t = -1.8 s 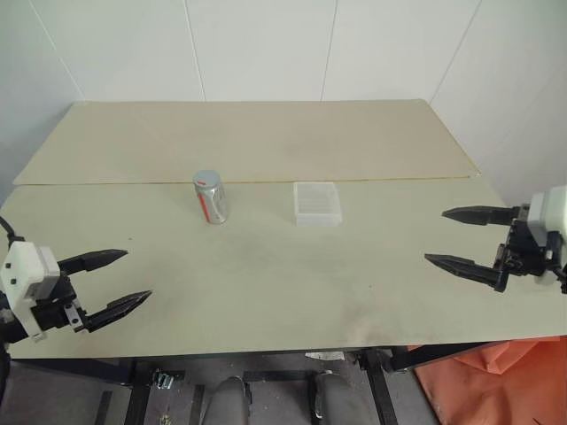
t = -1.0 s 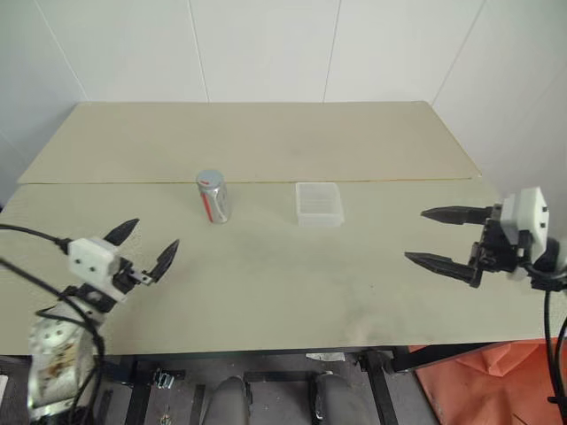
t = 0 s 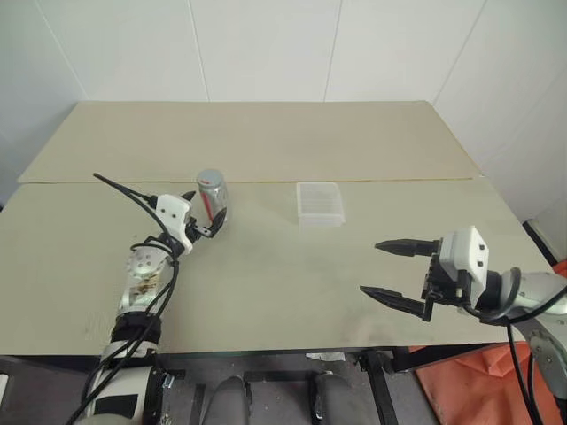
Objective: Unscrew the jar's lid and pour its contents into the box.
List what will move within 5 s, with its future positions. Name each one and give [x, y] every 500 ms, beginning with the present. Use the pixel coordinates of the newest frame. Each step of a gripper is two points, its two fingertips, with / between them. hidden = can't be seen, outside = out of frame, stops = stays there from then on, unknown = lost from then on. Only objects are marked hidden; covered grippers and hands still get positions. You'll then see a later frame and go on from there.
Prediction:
silver can-shaped jar with red stripe: [212, 200] [227, 199] [242, 199] [263, 206] [272, 209] [281, 212] [285, 217] [287, 231] [289, 237] [291, 239] [294, 236]
gray round lid with red mark: [207, 180] [223, 180] [238, 180] [260, 188] [270, 192] [279, 195] [284, 200] [287, 213] [288, 219] [291, 220] [293, 218]
left gripper: [196, 190]/[227, 207] [214, 191]/[240, 205] [232, 192]/[254, 203] [255, 200]/[273, 213] [264, 203]/[281, 218] [273, 205]/[289, 222] [277, 210]/[294, 228] [280, 222]/[298, 240] [282, 228]/[300, 246] stops
right gripper: [375, 246]/[360, 287] [350, 223]/[330, 262] [326, 200]/[301, 236] [294, 177]/[264, 208] [292, 177]/[264, 204] [289, 178]/[263, 200] [284, 181]/[262, 202] [276, 196]/[271, 225] [269, 206]/[279, 239] [290, 195]/[300, 238] [306, 183]/[296, 230]

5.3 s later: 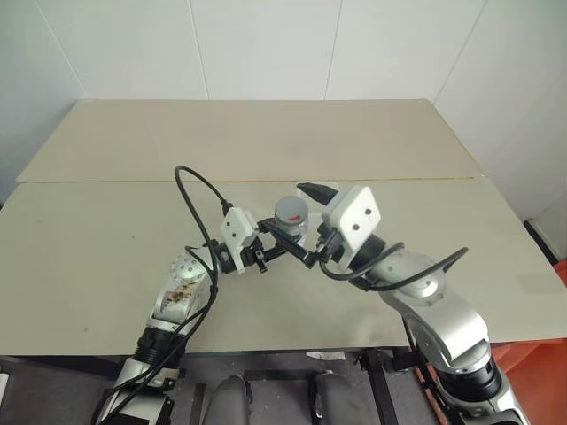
silver can-shaped jar with red stripe: [291, 229] [292, 228] [293, 231] [294, 233] [296, 240] [298, 240] [299, 240] [300, 239] [300, 237] stops
gray round lid with red mark: [291, 212] [292, 211] [293, 213] [294, 215] [296, 221] [297, 221] [299, 222] [301, 221] [302, 217] [300, 216] [297, 216]
left gripper: [283, 221]/[299, 242] [284, 220]/[301, 239] [285, 223]/[302, 241] [286, 225]/[303, 243] [288, 230]/[307, 249] [290, 230]/[309, 249] [292, 230]/[310, 249] [293, 230]/[310, 249] [291, 229]/[308, 247] [291, 226]/[308, 244] [289, 226]/[306, 243]
right gripper: [297, 185]/[261, 221] [297, 189]/[265, 219] [297, 192]/[269, 219] [297, 196]/[273, 219] [283, 205]/[284, 238] [286, 199]/[295, 238] [301, 188]/[305, 232] [307, 180]/[304, 228] [287, 186]/[271, 230] [308, 187]/[292, 227] [334, 192]/[320, 234]

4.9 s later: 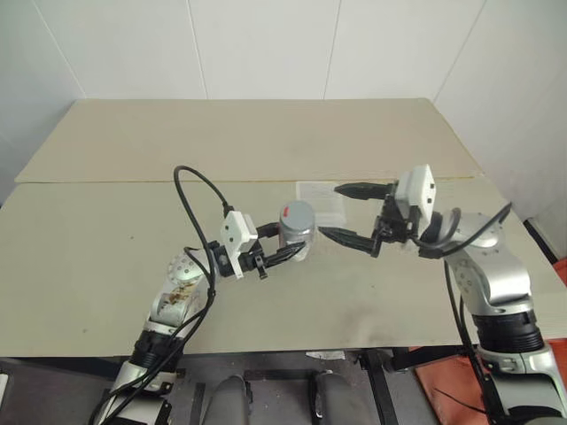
silver can-shaped jar with red stripe: [297, 235] [297, 235] [297, 235] [298, 236] [294, 237] [292, 238] [301, 235] [307, 237] [308, 238] [309, 239] [302, 234]
gray round lid with red mark: [297, 216] [297, 216] [297, 217] [299, 217] [294, 218] [292, 221] [302, 218] [310, 221] [311, 221] [313, 214] [332, 222]
left gripper: [289, 226]/[306, 243] [289, 226]/[306, 243] [289, 227]/[306, 243] [291, 228]/[307, 244] [287, 229]/[303, 245] [286, 231]/[300, 247] [294, 226]/[309, 244] [300, 227]/[315, 246] [302, 228]/[317, 248] [303, 229]/[318, 248] [296, 225]/[310, 243]
right gripper: [334, 189]/[317, 228] [328, 193]/[314, 234] [320, 193]/[306, 234] [319, 194]/[305, 235] [336, 216]/[321, 257] [345, 222]/[332, 265] [341, 204]/[325, 247] [323, 197]/[306, 236] [314, 199]/[299, 234] [313, 197]/[300, 227] [333, 206]/[318, 231]

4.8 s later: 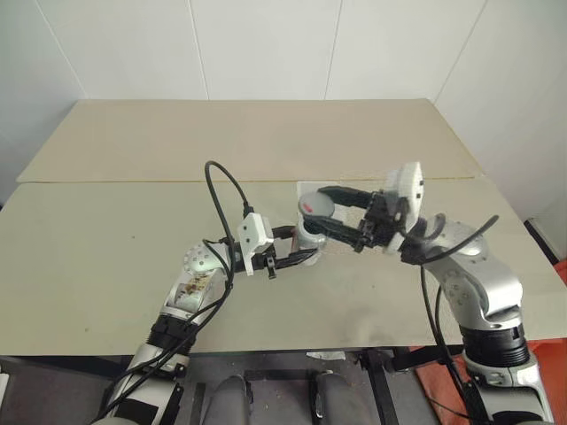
silver can-shaped jar with red stripe: [310, 240] [290, 224] [276, 206] [281, 174] [296, 153] [308, 148] [277, 137] [257, 182] [252, 187] stops
gray round lid with red mark: [316, 206] [355, 245] [379, 269] stops
left gripper: [304, 230]/[318, 250] [283, 216]/[298, 234] [270, 201]/[284, 213] [278, 175]/[288, 170] [294, 157]/[302, 141] [306, 153]/[317, 140] [268, 123]/[287, 138] [244, 178]/[267, 183] [234, 191]/[268, 198] [222, 221]/[255, 239] [208, 243]/[237, 276]
right gripper: [317, 189]/[302, 218] [357, 231]/[341, 250] [382, 249]/[362, 268] [374, 230]/[348, 253] [368, 220]/[338, 245] [370, 227]/[339, 251] [371, 233]/[339, 256] [361, 227]/[331, 249] [356, 231]/[328, 253] [372, 229]/[348, 258] [402, 221]/[383, 258]

